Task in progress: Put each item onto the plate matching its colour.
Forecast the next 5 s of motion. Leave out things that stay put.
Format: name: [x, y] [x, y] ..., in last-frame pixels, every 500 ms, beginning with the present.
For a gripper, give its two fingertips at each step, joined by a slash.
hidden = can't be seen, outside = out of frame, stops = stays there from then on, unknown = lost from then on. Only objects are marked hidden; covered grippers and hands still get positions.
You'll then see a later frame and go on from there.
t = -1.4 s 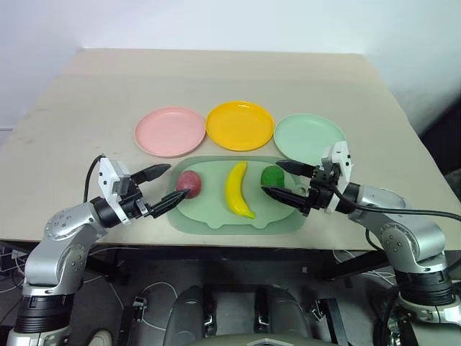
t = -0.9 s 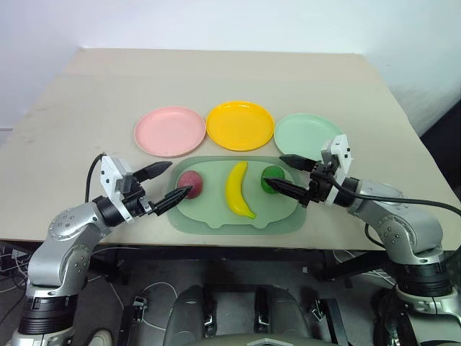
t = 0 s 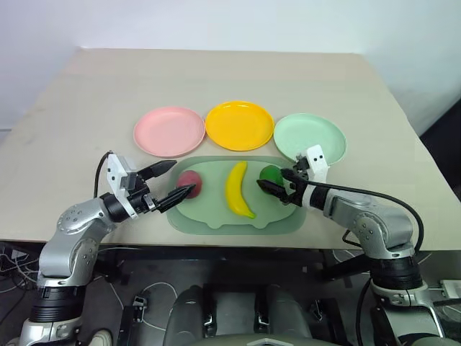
green lime: [272, 178] [287, 134] [298, 130] [300, 134] [299, 134] [300, 134] [300, 134] [300, 134] [300, 134] hidden hidden
yellow banana: [236, 190] [236, 190] [234, 190] [231, 190] [230, 190] [230, 190] [230, 190] [230, 184] [231, 136] [230, 125] [228, 129]
reddish-purple round fruit: [189, 184] [189, 184] [186, 185] [184, 186] [183, 186] [183, 186] [183, 186] [183, 186] [182, 186] stops
left gripper: [177, 161]/[196, 185] [176, 160]/[195, 183] [173, 163]/[193, 186] [170, 164]/[191, 186] [170, 161]/[190, 184] [169, 163]/[190, 185] [166, 168]/[186, 189] [167, 166]/[187, 188] [169, 161]/[189, 184] [171, 161]/[192, 184] [167, 155]/[191, 177]
right gripper: [281, 170]/[256, 181] [296, 128]/[272, 139] [304, 122]/[283, 133] [288, 139]/[267, 150] [257, 166]/[234, 172] [244, 180]/[219, 186] [236, 183]/[213, 193] [235, 182]/[221, 192] [238, 136]/[222, 143] [237, 120]/[222, 127] [229, 109]/[210, 118]

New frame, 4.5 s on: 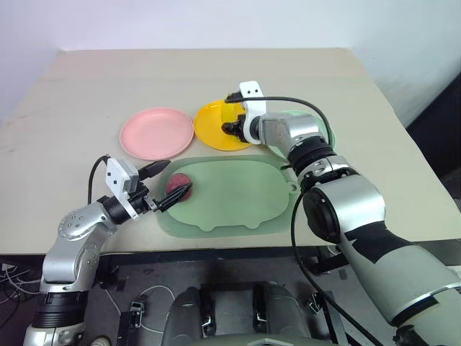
reddish-purple round fruit: [179, 187] [179, 187] [181, 186] [184, 185] [188, 184] [196, 170] [206, 151] [208, 146] [207, 146] [209, 146] [212, 141]
left gripper: [171, 161]/[192, 184] [167, 155]/[191, 177] [161, 156]/[187, 175] [164, 161]/[190, 178] [177, 169]/[200, 184] [182, 176]/[195, 185] [180, 179]/[188, 184] [183, 151]/[204, 165] [192, 132]/[216, 146] [201, 135]/[221, 147] [205, 131]/[224, 141]
right gripper: [237, 120]/[222, 127] [229, 109]/[210, 118] [233, 124]/[214, 141] [246, 165]/[230, 190] [253, 175]/[237, 201] [256, 172]/[238, 198] [257, 170]/[239, 195] [256, 169]/[238, 194] [257, 169]/[239, 193] [261, 168]/[241, 191] [263, 168]/[243, 191]

